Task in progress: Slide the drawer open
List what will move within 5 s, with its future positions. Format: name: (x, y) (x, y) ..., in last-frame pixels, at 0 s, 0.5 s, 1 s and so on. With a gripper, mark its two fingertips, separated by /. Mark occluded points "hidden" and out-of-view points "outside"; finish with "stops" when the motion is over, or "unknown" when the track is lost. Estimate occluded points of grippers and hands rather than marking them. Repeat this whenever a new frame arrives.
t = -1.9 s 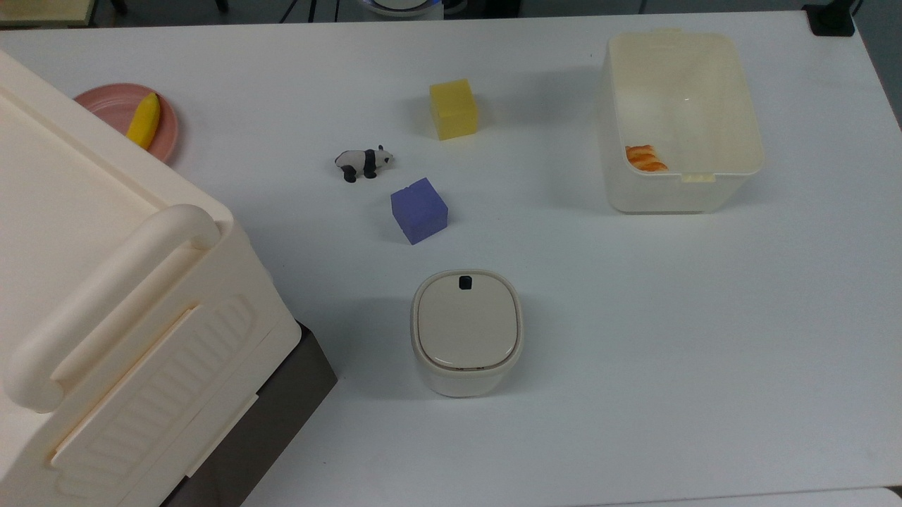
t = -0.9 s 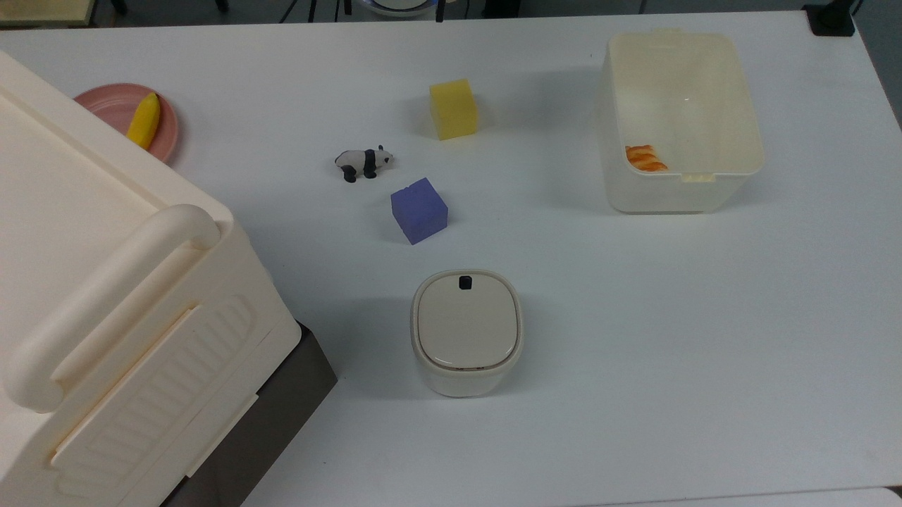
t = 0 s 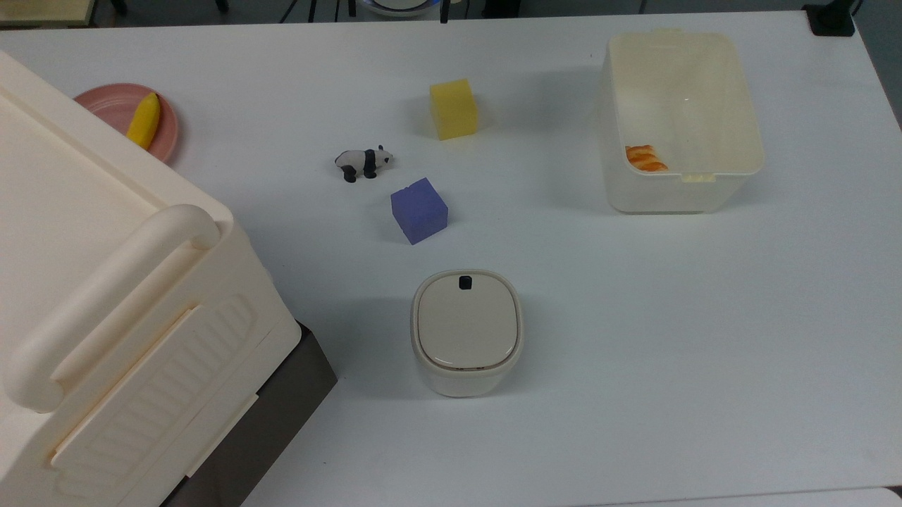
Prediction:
gripper: (355, 12)/(439, 19) (358, 12)/(443, 19) (358, 13)/(443, 19) (350, 14)/(434, 22) (324, 23)/(405, 37) (310, 45)/(389, 60) (285, 65)/(361, 87) (274, 98)/(343, 118) (283, 144)/(344, 155) (255, 192)/(309, 196) (210, 195)/(265, 196)

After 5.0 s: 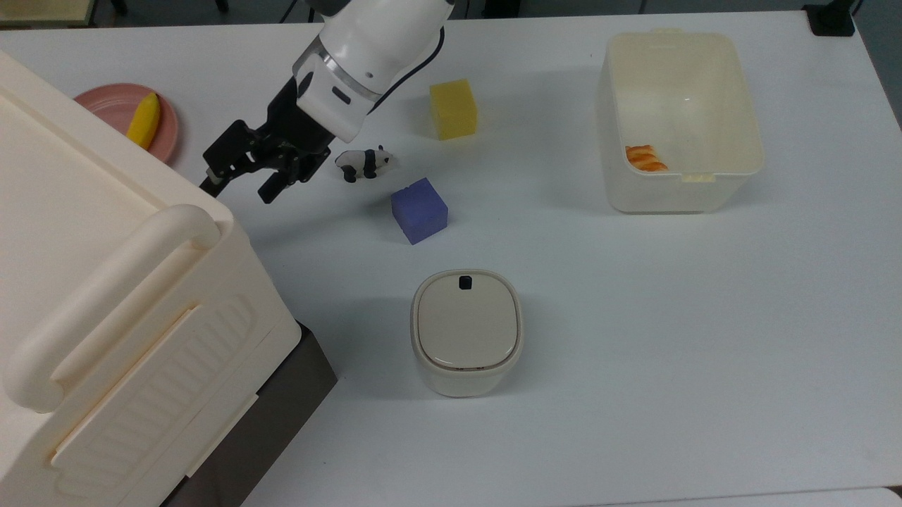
gripper: (208, 195)/(263, 196) (199, 208)/(253, 206) (175, 222)/(226, 218) (170, 226)/(219, 221) (175, 228)/(224, 223) (180, 230)/(220, 226) (188, 233)/(212, 230) (196, 235)/(208, 234) stops

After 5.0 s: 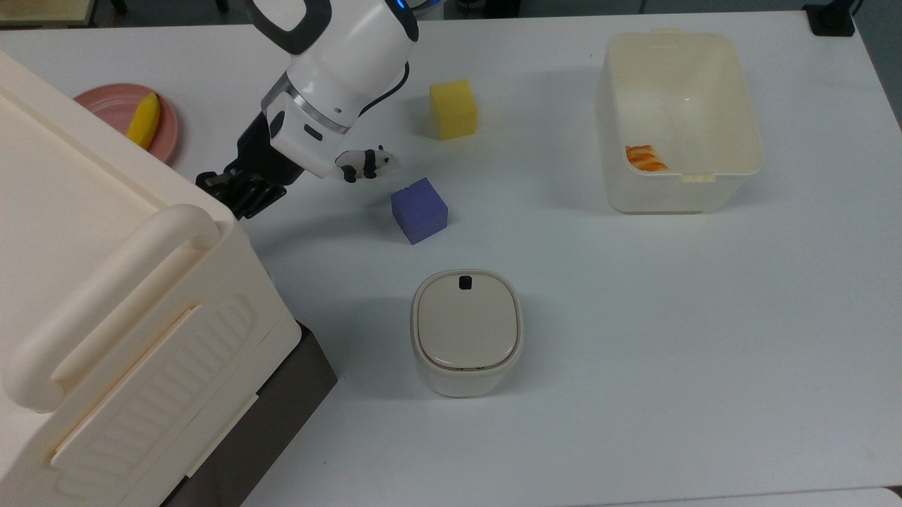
wooden drawer with white handle: hidden hidden (141, 334) (155, 320) (168, 306) (183, 290) (194, 279) stops
gripper: (198, 235)/(207, 234) (202, 231)/(212, 230) (211, 223)/(220, 222) (224, 212)/(233, 210) (238, 198)/(247, 197) (252, 184)/(261, 183) (264, 172)/(272, 172) (279, 174)/(292, 173) (273, 171)/(302, 170) (281, 153)/(323, 154) (360, 30)/(421, 37)

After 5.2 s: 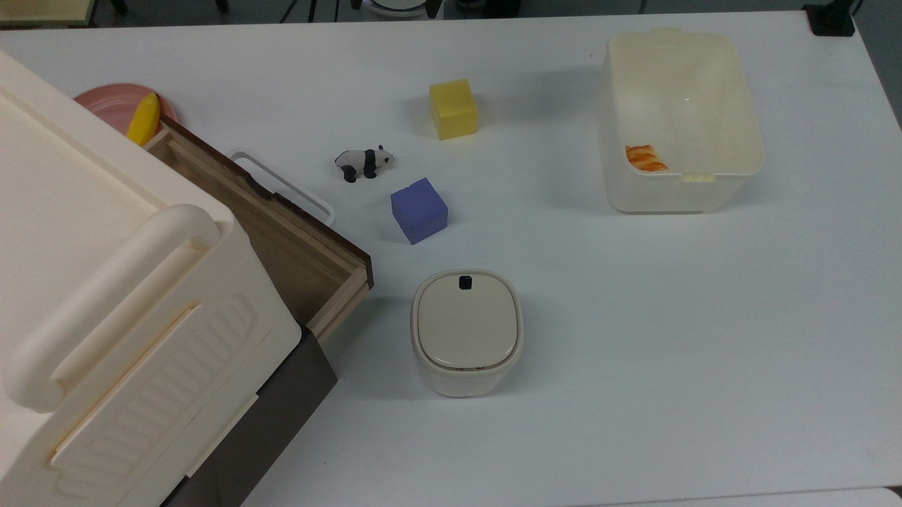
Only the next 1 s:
gripper: (357, 6)/(428, 14) (308, 17)/(392, 27) (323, 10)/(408, 16)

